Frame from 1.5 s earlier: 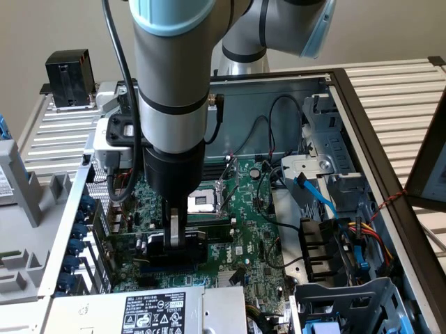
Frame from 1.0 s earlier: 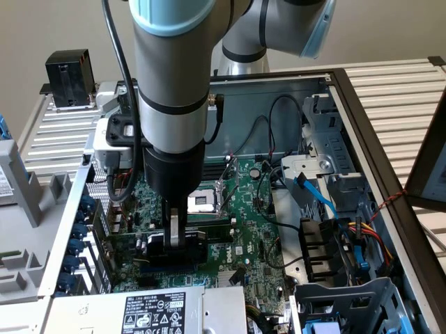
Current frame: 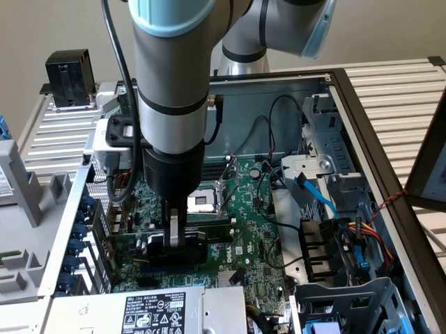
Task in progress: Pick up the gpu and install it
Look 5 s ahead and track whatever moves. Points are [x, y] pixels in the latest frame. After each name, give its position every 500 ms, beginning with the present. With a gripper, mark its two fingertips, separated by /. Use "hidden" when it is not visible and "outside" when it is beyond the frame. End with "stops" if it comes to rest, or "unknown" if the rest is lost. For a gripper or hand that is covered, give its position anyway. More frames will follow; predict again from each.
black two-finger gripper: [176, 257]/[176, 251] [175, 258]/[176, 251] [175, 258]/[175, 252] [174, 259]/[175, 252] [174, 259]/[175, 249] [173, 260]/[175, 246] [173, 261]/[174, 243] [172, 259]/[174, 238] [169, 245]/[171, 225] [167, 232]/[169, 212] [165, 222]/[168, 202]

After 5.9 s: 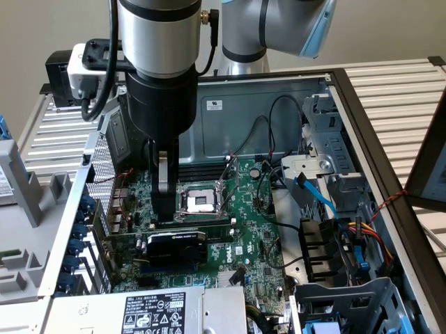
black two-finger gripper: [165, 220]/[167, 200] [165, 217]/[167, 203] [165, 213]/[166, 206] [164, 211]/[164, 209] [162, 212]/[162, 210] [157, 216]/[158, 214] [154, 220]/[155, 218] [153, 223]/[154, 221] [151, 226]/[152, 224] [151, 229]/[152, 227] [153, 233]/[153, 230]

